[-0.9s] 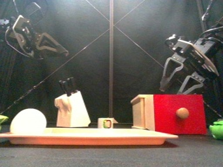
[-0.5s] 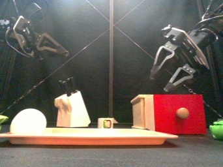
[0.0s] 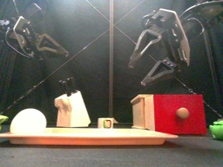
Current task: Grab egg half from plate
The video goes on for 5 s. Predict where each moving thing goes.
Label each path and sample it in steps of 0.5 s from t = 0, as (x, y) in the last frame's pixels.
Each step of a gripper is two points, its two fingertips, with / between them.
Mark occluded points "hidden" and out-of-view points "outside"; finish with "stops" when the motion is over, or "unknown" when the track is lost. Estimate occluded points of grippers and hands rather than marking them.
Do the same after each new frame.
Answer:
white toy egg half: (28, 122) (28, 122) (28, 122) (28, 122) (28, 122) (29, 122) (31, 123) (31, 123) (31, 123) (33, 123) (39, 118)
right gripper: (130, 67)/(143, 84) (87, 68)/(110, 94) (42, 83)/(78, 112) (13, 101)/(59, 128) (3, 112)/(53, 133) (1, 116)/(52, 134) (1, 117)/(51, 134) (0, 117)/(51, 134) (0, 117)/(51, 134) (7, 120)/(50, 133) (19, 119)/(50, 130)

